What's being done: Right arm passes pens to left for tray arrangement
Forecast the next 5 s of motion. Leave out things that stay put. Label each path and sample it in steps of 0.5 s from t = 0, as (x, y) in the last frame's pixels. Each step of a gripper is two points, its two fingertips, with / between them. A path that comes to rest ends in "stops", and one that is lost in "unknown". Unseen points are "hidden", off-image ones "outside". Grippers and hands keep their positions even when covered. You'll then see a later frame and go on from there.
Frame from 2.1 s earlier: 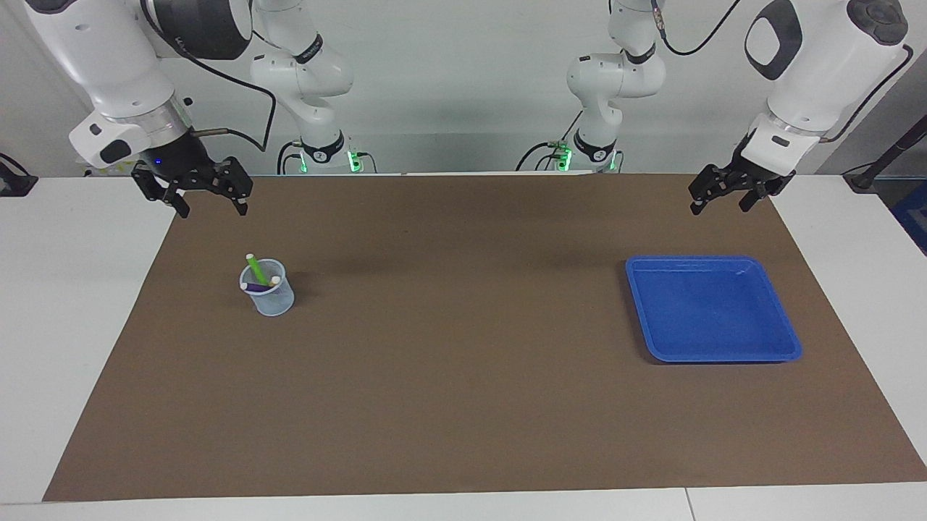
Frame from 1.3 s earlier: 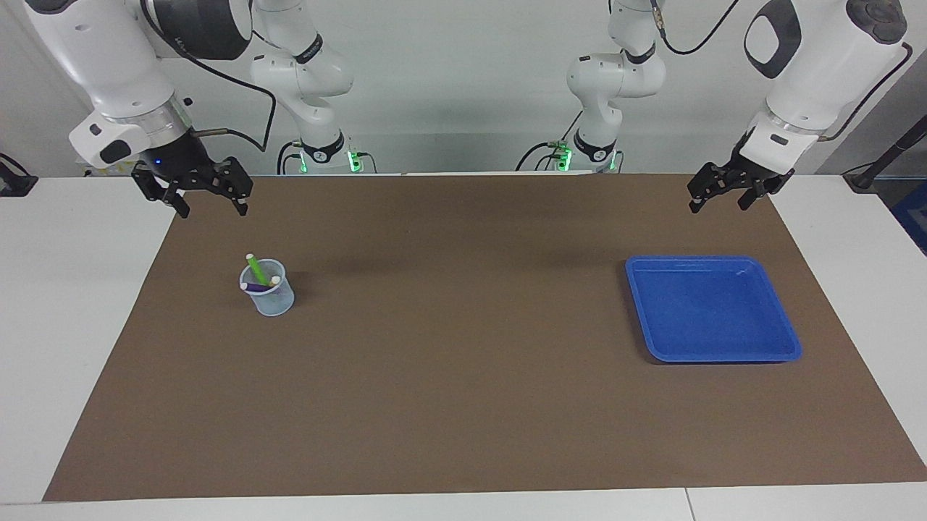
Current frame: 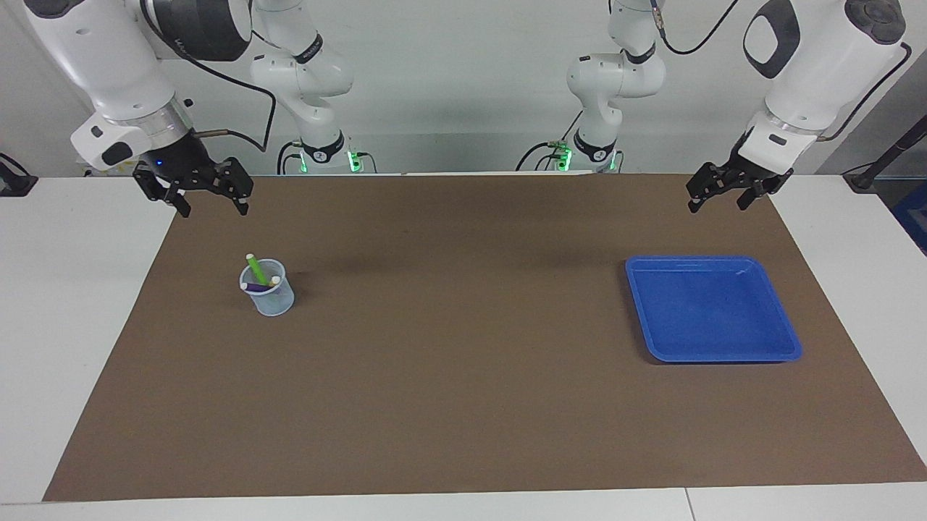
robot's right gripper: (190, 213)/(244, 211) (205, 230)/(256, 228) (215, 246)/(263, 243) (217, 261)/(263, 258) (217, 284)/(262, 281) (223, 289)/(267, 285) (224, 292)/(260, 289) (227, 293)/(260, 290) (239, 293)/(251, 292) (246, 293)/(247, 293) (230, 293)/(262, 289)

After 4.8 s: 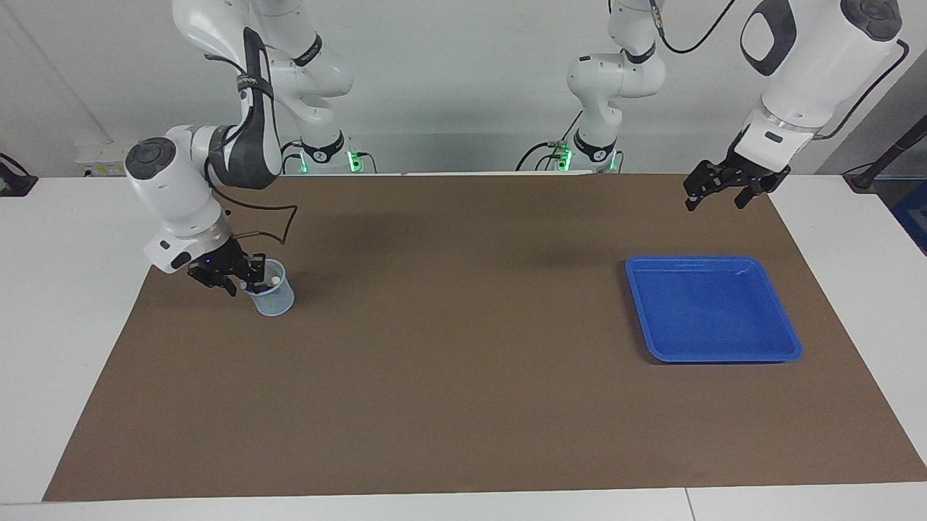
purple pen: (261, 291) (261, 291) (261, 291) (261, 288) (259, 284) (255, 271) (252, 258) (266, 238) (298, 221) (345, 203) (375, 189)
robot's left gripper: (692, 207)/(738, 204) (692, 207)/(738, 204) (692, 207)/(738, 204) (692, 207)/(738, 204) (697, 209)/(740, 201) (697, 212)/(734, 197) (667, 209)/(694, 184) (606, 210)/(620, 179) (589, 224)/(584, 191) (569, 227)/(545, 193) (508, 209)/(486, 177)
robot's right gripper: (237, 293)/(256, 291) (232, 292)/(265, 288) (243, 292)/(253, 291) (245, 292)/(254, 291) (246, 285)/(255, 284) (241, 270)/(250, 269) (238, 257)/(248, 256) (240, 232)/(249, 231) (277, 216)/(285, 213) (322, 202)/(329, 197) (365, 186)/(371, 180)

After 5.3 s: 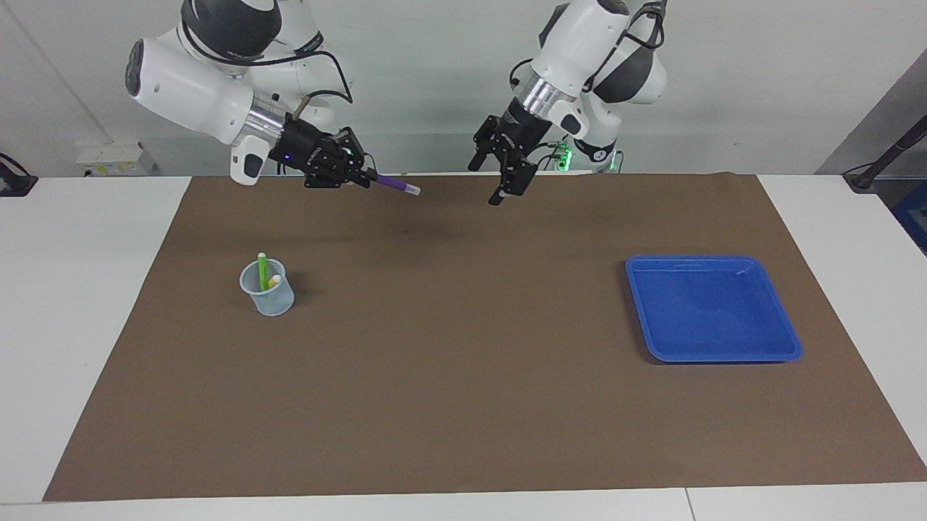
purple pen: (391, 182) (414, 171) (420, 167) (420, 166) (421, 165) (426, 164) (430, 161) (434, 160) (452, 172) (521, 202) (618, 225)
robot's left gripper: (474, 193)/(454, 161) (473, 195)/(446, 163) (466, 193)/(440, 161) (439, 176)/(420, 149) (431, 176)/(418, 156) (427, 174)/(420, 163) (428, 172)/(425, 167) (433, 170)/(429, 165) (443, 178)/(439, 172) (522, 216)/(519, 211) (614, 236)/(613, 229)
robot's right gripper: (377, 180)/(383, 174) (399, 170)/(404, 164) (401, 169)/(406, 163) (401, 169)/(406, 163) (402, 168)/(407, 162) (406, 166)/(412, 160) (410, 166)/(415, 159) (410, 166)/(417, 157) (387, 179)/(414, 149) (343, 204)/(380, 181) (311, 215)/(353, 196)

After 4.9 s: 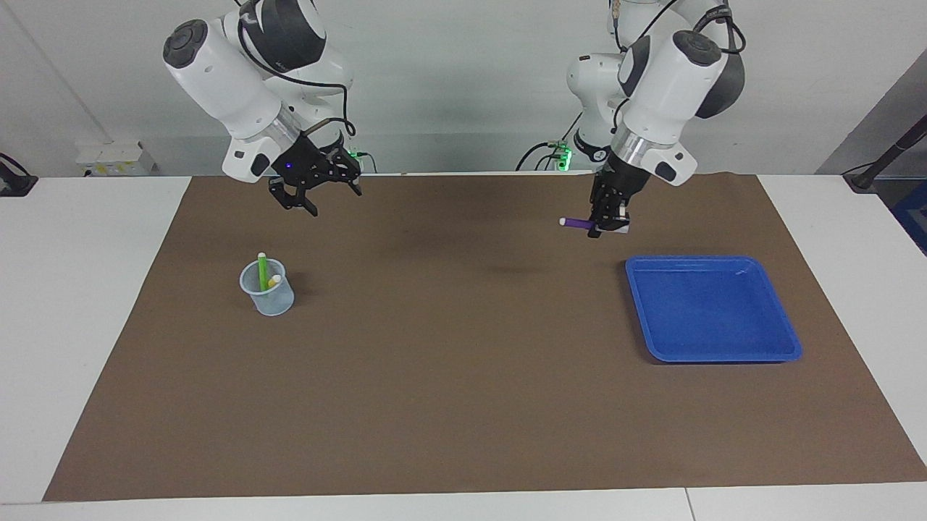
purple pen: (594, 224) (674, 226) (713, 240) (750, 261) (763, 297) (762, 313) (753, 314) (747, 315) stops
robot's left gripper: (589, 235)/(587, 229) (670, 235)/(669, 229) (712, 236)/(714, 232) (743, 266)/(749, 262) (766, 306)/(773, 305) (757, 317)/(764, 316) (745, 316)/(752, 315) (737, 315)/(756, 313) (738, 290)/(764, 286) (704, 231)/(738, 226) (660, 159)/(700, 159)
robot's right gripper: (320, 212)/(361, 192) (288, 219)/(332, 203) (261, 229)/(307, 216) (250, 247)/(296, 236) (252, 264)/(298, 253) (254, 275)/(298, 265) (251, 279)/(295, 270) (259, 280)/(291, 273) (257, 284)/(290, 277) (262, 283)/(289, 277) (269, 283)/(282, 280)

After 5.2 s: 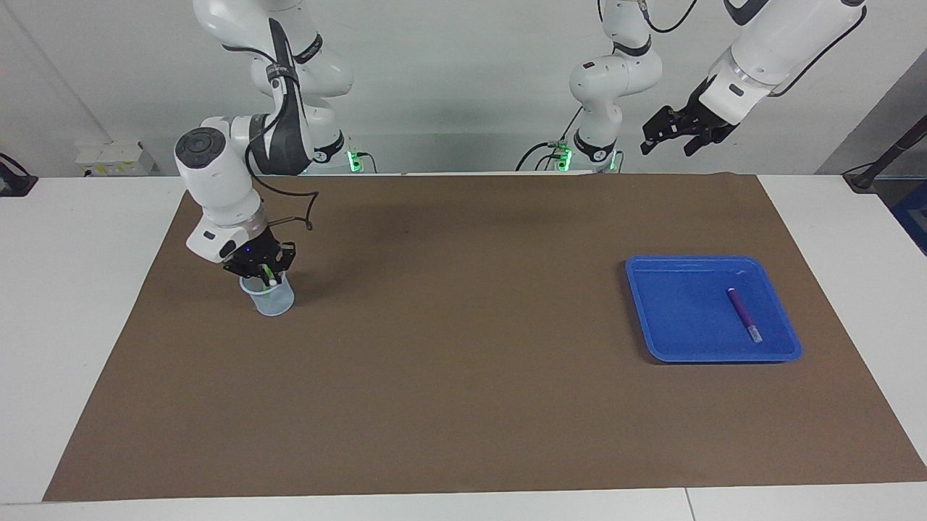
yellow pen: (272, 291) (272, 291) (271, 283) (267, 268) (263, 242) (262, 209) (310, 194) (363, 179) (410, 169) (449, 164) (451, 163)
robot's left gripper: (647, 150)/(687, 151) (642, 141)/(682, 141) (643, 142)/(683, 142) (640, 143)/(680, 141) (639, 143)/(679, 141) (639, 144)/(679, 142) (639, 144)/(678, 142) (624, 152)/(662, 147) (620, 164)/(649, 147) (592, 179)/(589, 147) (551, 170)/(527, 138)
robot's right gripper: (269, 283)/(279, 281) (268, 284)/(277, 282) (266, 277)/(274, 276) (258, 261)/(267, 259) (248, 237)/(258, 236) (245, 197)/(255, 195) (290, 184)/(298, 180) (348, 169)/(355, 163) (395, 162)/(400, 156) (429, 162)/(433, 155) (429, 162)/(433, 155)

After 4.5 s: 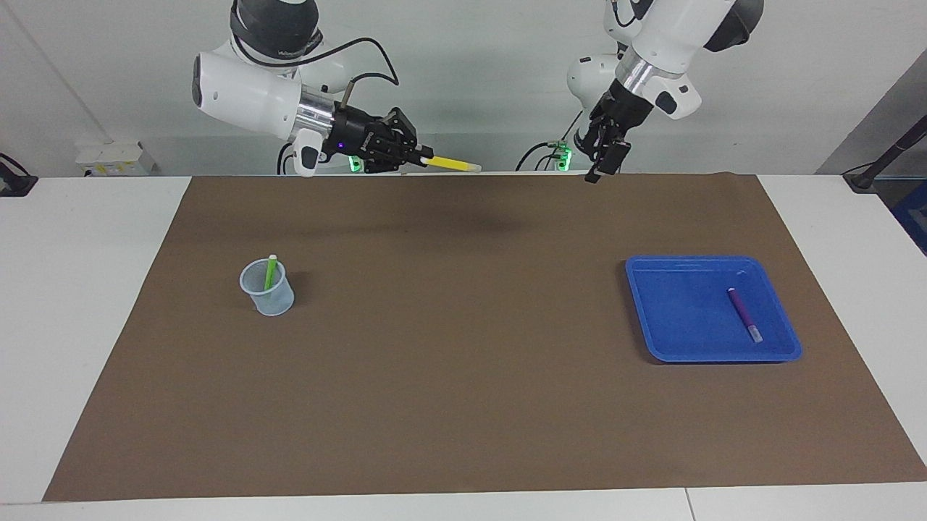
yellow pen: (450, 164) (451, 163) (453, 162) (454, 161) (456, 158) (456, 155) (462, 158) (519, 181) (614, 210) (687, 235) (727, 284)
robot's left gripper: (591, 179)/(588, 147) (549, 170)/(525, 138) (506, 172)/(477, 144) (465, 171)/(445, 146) (456, 166)/(448, 156) (458, 165)/(454, 159) (459, 164)/(456, 159) (542, 204)/(540, 198) (633, 220)/(634, 215) (691, 246)/(696, 242) (722, 288)/(729, 287)
robot's right gripper: (429, 162)/(433, 155) (429, 162)/(433, 155) (431, 160)/(435, 153) (433, 158)/(437, 151) (433, 158)/(438, 151) (434, 156)/(438, 149) (412, 173)/(436, 141) (358, 203)/(394, 179) (293, 220)/(336, 205) (267, 233)/(311, 222) (253, 245)/(298, 235)

